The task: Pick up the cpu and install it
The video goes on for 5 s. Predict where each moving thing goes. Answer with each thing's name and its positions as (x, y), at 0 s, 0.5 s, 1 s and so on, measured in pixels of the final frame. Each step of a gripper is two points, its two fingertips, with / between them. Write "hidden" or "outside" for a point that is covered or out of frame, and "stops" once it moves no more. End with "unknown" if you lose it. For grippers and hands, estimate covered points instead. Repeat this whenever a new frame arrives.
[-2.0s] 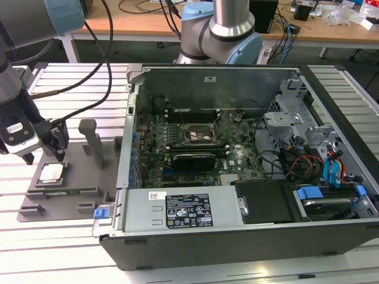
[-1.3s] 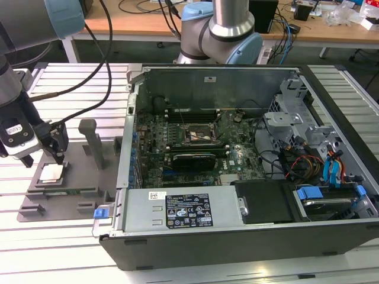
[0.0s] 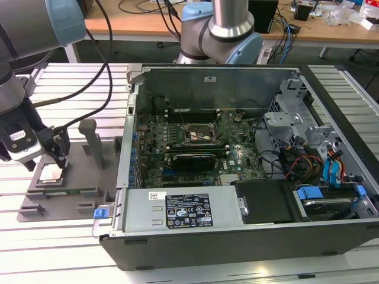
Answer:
gripper: (62, 168)/(34, 171) (63, 170)/(35, 173) (63, 171)/(36, 174) (64, 173)/(37, 175) (65, 174)/(38, 177) stops

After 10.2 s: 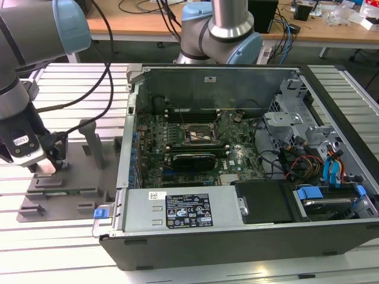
silver square CPU: (46, 167) (44, 164) (42, 162) (39, 159) (37, 157) (37, 156) (36, 155) (35, 153) (33, 151) (31, 149) (29, 146)
gripper: (59, 172)/(37, 173) (57, 169)/(35, 170) (56, 167)/(33, 168) (53, 164)/(31, 165) (51, 160)/(28, 162) (51, 160)/(28, 161) (50, 159)/(27, 160) (49, 157)/(26, 159) (48, 156)/(24, 157) (46, 153)/(22, 154) (45, 151)/(20, 152)

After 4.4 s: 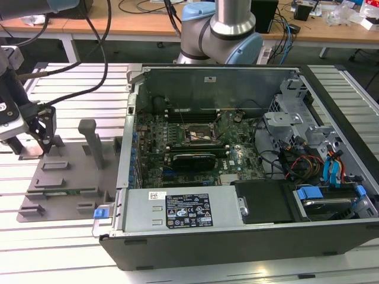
silver square CPU: (31, 149) (29, 146) (27, 143) (24, 140) (22, 137) (18, 133) (16, 131) (15, 127) (13, 123) (12, 120) (11, 117)
gripper: (46, 153)/(22, 155) (45, 151)/(21, 153) (43, 148)/(18, 149) (40, 144)/(15, 146) (38, 141)/(12, 142) (35, 137)/(9, 138) (34, 134)/(7, 135) (32, 131)/(5, 133) (30, 128)/(3, 129) (29, 124)/(1, 125) (28, 121)/outside

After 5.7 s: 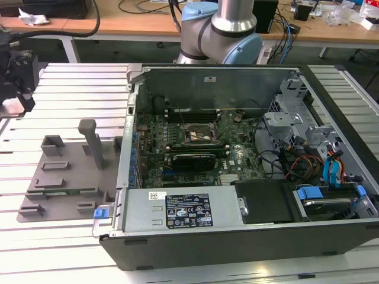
silver square CPU: (11, 108) (14, 102) (17, 96) (22, 91) (37, 91) (50, 91) (64, 90) (86, 90) (102, 90) (116, 90) (131, 89)
gripper: (29, 113)/(0, 114) (25, 96)/outside (32, 96)/(3, 96) (41, 96)/(12, 96) (56, 96)/(28, 96) (69, 96)/(41, 96) (81, 96)/(53, 96) (97, 96)/(70, 96) (114, 96)/(87, 96) (131, 96)/(105, 96) (143, 96)/(117, 96)

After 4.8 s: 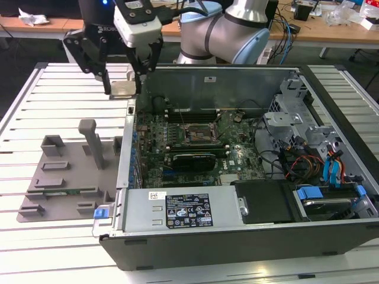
silver square CPU: (123, 89) (143, 89) (160, 89) (174, 89) (188, 89) (201, 89) (214, 89) (225, 89) (238, 89) (243, 90) (243, 91)
gripper: (136, 96)/(110, 96) (156, 96)/(130, 96) (171, 96)/(146, 96) (185, 96)/(160, 96) (198, 95)/(174, 96) (210, 95)/(186, 96) (220, 95)/(195, 96) (235, 95)/(211, 96) (246, 95)/(223, 96) (253, 96)/(229, 96) (252, 96)/(229, 97)

